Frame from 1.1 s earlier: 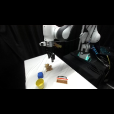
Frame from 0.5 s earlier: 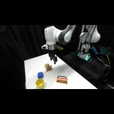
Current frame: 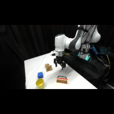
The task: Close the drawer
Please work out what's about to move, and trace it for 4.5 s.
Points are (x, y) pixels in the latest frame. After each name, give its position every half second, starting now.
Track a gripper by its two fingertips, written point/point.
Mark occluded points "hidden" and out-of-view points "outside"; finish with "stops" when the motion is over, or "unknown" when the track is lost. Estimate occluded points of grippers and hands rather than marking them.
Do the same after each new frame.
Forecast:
red drawer with black handle: (62, 81) (62, 81) (62, 81) (62, 81) (63, 83) (63, 86) (62, 87) stops
gripper: (56, 66)/(62, 69) (61, 72)/(69, 74) (63, 75)/(70, 76) (64, 79)/(72, 80) (65, 82)/(74, 82) (66, 88)/(76, 88) (65, 88)/(75, 89) (62, 84)/(71, 86) (61, 75)/(70, 77) (58, 64)/(67, 67)

